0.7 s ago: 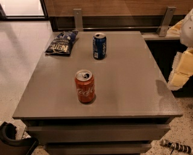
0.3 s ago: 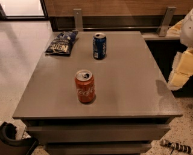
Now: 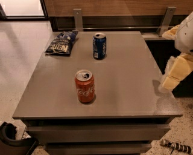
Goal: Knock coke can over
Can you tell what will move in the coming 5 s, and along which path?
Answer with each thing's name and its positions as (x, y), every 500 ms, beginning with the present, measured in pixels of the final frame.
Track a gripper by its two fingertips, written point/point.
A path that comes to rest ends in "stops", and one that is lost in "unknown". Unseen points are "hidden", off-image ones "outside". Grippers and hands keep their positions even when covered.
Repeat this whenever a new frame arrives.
robot gripper: (162, 91)/(163, 35) (146, 94)/(155, 45) (133, 98)/(147, 54) (123, 101)/(140, 59) (116, 101)/(134, 59) (109, 101)/(128, 59) (100, 103)/(119, 60) (90, 106)/(106, 63) (80, 108)/(94, 65) (77, 95)/(87, 73) (76, 92)/(85, 76)

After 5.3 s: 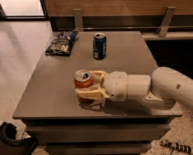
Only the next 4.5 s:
red Coca-Cola can: (84, 87) (84, 85) (84, 80) (84, 78) (83, 75) (82, 75) (81, 78) (81, 81) (80, 83) (80, 83)
robot gripper: (76, 91)/(84, 76) (76, 90)/(84, 75) (76, 86)/(84, 70) (76, 84)/(83, 69) (76, 82)/(82, 68) (75, 83)/(80, 69) (74, 87)/(79, 73) (74, 91)/(78, 77) (74, 92)/(78, 78) (74, 92)/(78, 78)

